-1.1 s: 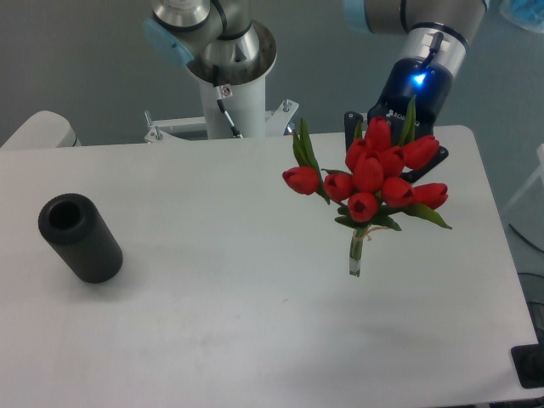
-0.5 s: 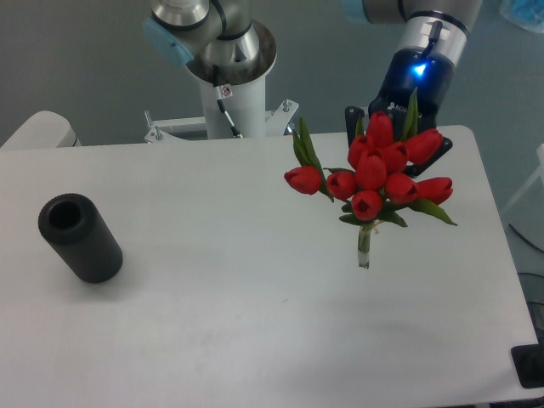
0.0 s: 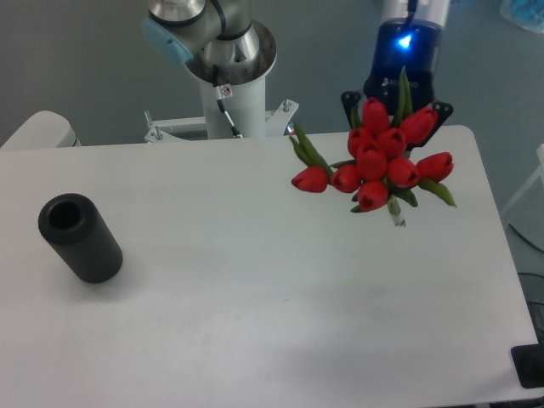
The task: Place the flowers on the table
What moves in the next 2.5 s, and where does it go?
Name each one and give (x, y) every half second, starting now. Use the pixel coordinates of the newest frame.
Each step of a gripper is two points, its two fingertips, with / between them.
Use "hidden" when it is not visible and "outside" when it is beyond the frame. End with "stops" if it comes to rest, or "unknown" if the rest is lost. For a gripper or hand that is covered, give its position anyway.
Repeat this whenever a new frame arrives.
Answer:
red tulip bouquet: (378, 161) (341, 221) (325, 261) (327, 282) (330, 303) (332, 312)
gripper: (401, 176)/(376, 172) (355, 216)/(337, 212) (342, 253)/(330, 246) (336, 270)/(324, 262) (406, 304)/(358, 284) (513, 270)/(453, 254)

